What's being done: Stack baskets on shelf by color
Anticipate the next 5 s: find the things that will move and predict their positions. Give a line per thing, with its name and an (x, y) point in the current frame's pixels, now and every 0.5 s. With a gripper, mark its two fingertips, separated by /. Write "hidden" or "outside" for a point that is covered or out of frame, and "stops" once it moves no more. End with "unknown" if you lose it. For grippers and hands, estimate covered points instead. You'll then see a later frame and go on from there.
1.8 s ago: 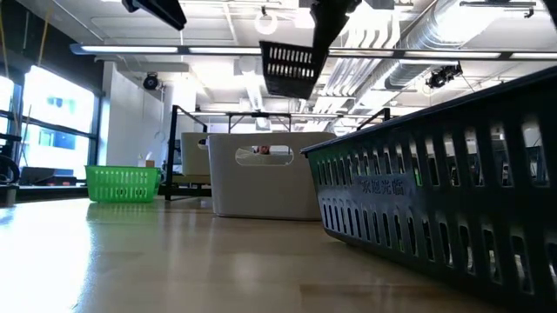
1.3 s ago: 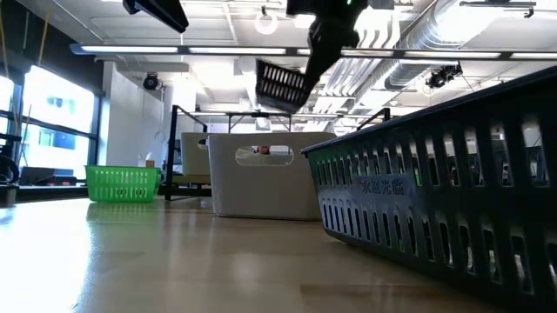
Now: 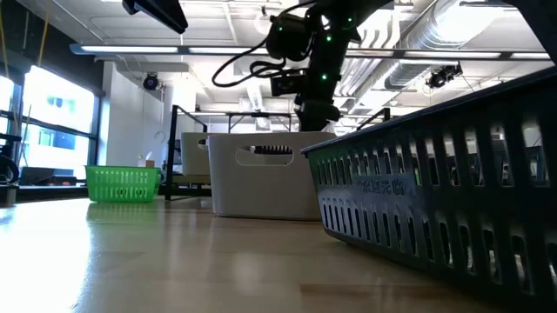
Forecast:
robot's left gripper: (184, 32)/(186, 29) (184, 32)/(186, 29) (184, 32)/(186, 29) (182, 32)/(184, 27) (170, 26)/(171, 12) (117, 21)/(109, 1) (140, 4)/outside (209, 38)/(194, 27) (250, 72)/(238, 64) (248, 141)/(231, 138) (241, 173)/(227, 173)
robot's right gripper: (300, 149)/(300, 149) (300, 150)/(300, 149) (300, 148)/(300, 147) (310, 126)/(310, 125) (314, 98)/(316, 99) (316, 62)/(319, 64) (327, 33)/(333, 38) (352, 27)/(358, 29) (355, 26)/(361, 27) (355, 31)/(360, 32) (354, 31)/(359, 32)

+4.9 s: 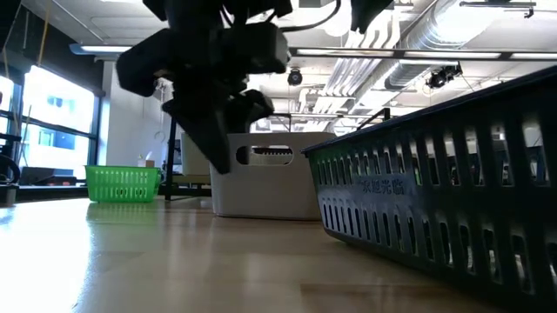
gray plastic bin: (272, 176) (269, 176) (259, 120) (242, 87) (226, 55) (218, 78) (216, 97) (215, 116) (213, 121) (212, 122) (210, 132)
robot's left gripper: (243, 173)/(226, 173) (231, 173)/(230, 173) (219, 114)/(219, 114) (207, 42)/(207, 42) (209, 58)/(209, 58) (205, 80)/(205, 80) (199, 97)/(199, 97) (196, 113)/(196, 113) (194, 116)/(194, 116) stops

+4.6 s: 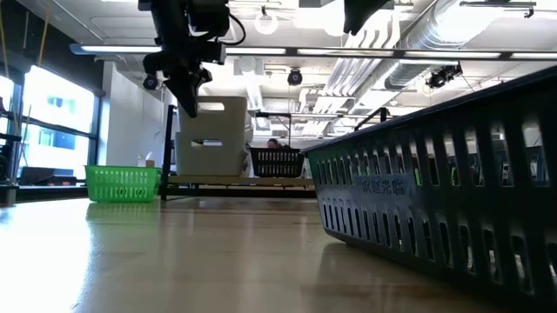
gray plastic bin: (211, 122) (210, 134) (208, 147) stops
black slotted basket: (451, 184) (451, 184) (451, 184) (451, 184) (451, 184) (451, 184) (451, 184) (451, 184) (451, 184) (429, 131) (329, 72)
gray plastic bin: (211, 155) (217, 155) (223, 156) stops
robot's left gripper: (194, 116)/(194, 116) (195, 116)/(191, 116) (206, 102)/(202, 102) (214, 58)/(213, 54) (196, 36)/(194, 28) (192, 32)/(189, 23) (192, 32)/(189, 23) (192, 35)/(189, 27) stops
robot's right gripper: (347, 33)/(352, 34) (347, 33)/(352, 34) (347, 33)/(352, 34) (352, 37)/(356, 39) (378, 42)/(383, 47) outside outside outside outside outside outside

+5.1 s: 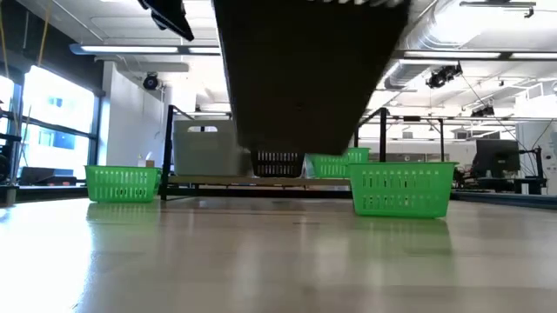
black slotted basket: (305, 61) (265, 68) (274, 91) (276, 102) (278, 113) (280, 123) (280, 134) (280, 144) (280, 153) (282, 160) (282, 160)
robot's left gripper: (192, 40)/(189, 34) (191, 44)/(189, 40) (189, 45)/(187, 42) (189, 46)/(187, 44) (189, 47)/(189, 45) (187, 49)/(188, 48) (185, 52)/(186, 50) (185, 52)/(186, 51) (185, 52)/(186, 51) (164, 60)/(165, 56) (129, 96)/(133, 92)
robot's right gripper: outside (268, 56)/(268, 56) (280, 88)/(280, 88) (309, 87)/(309, 87) (293, 101)/(293, 101) (283, 123)/(283, 123) (282, 139)/(282, 139) (281, 140)/(281, 140) (281, 136)/(282, 134) (285, 111)/(287, 110) (287, 108)/(290, 108)

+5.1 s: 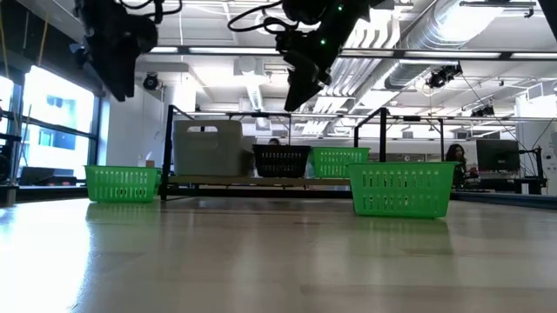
green slotted basket: (123, 183) (123, 183) (123, 183) (122, 183) (118, 183) (111, 178) (116, 112) (129, 40) (148, 20) (175, 31) (196, 50)
robot's left gripper: (123, 100)/(130, 97) (93, 133)/(104, 135) (97, 154)/(112, 154) (87, 169)/(102, 172) (85, 178)/(94, 180) (97, 167)/(98, 167) (102, 115)/(102, 115) (121, 39)/(121, 39) (139, 24)/(139, 24) (167, 37)/(167, 37) (187, 56)/(187, 56)
robot's right gripper: (286, 108)/(290, 108) (283, 105)/(286, 105) (286, 107)/(288, 106) (287, 107)/(288, 106) (287, 108)/(288, 106) (284, 106)/(284, 105) (277, 98)/(279, 99) (271, 81)/(274, 85) (237, 35)/(239, 42) (227, 22)/(228, 28) outside/(220, 6)

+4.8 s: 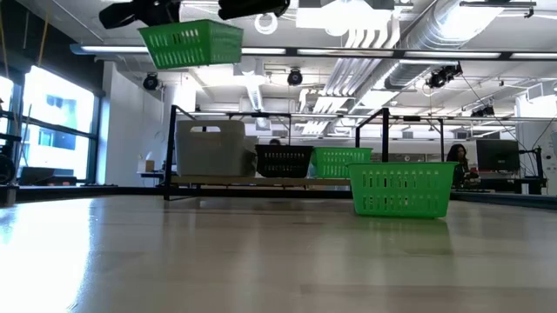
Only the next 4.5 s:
green slotted basket: (191, 44) (204, 59) (224, 57) (233, 62) (242, 67) (257, 75) (286, 74) (321, 49) (337, 55) (341, 81)
robot's left gripper: (182, 49)/(182, 49) (191, 65)/(191, 65) (209, 68)/(209, 68) (224, 60)/(224, 60) (222, 62)/(227, 58) (217, 68)/(233, 58) (213, 51)/(224, 40) (207, 35)/(216, 26) (206, 41)/(215, 33) (205, 47)/(213, 40)
robot's right gripper: (222, 9)/(223, 15) outside/(219, 1) (219, 16)/(219, 21) (238, 45)/(238, 48) (241, 50)/(241, 50) (253, 61)/(253, 61) (271, 48)/(271, 48) (314, 30)/(314, 30) (345, 29)/(345, 29) (341, 61)/(341, 61)

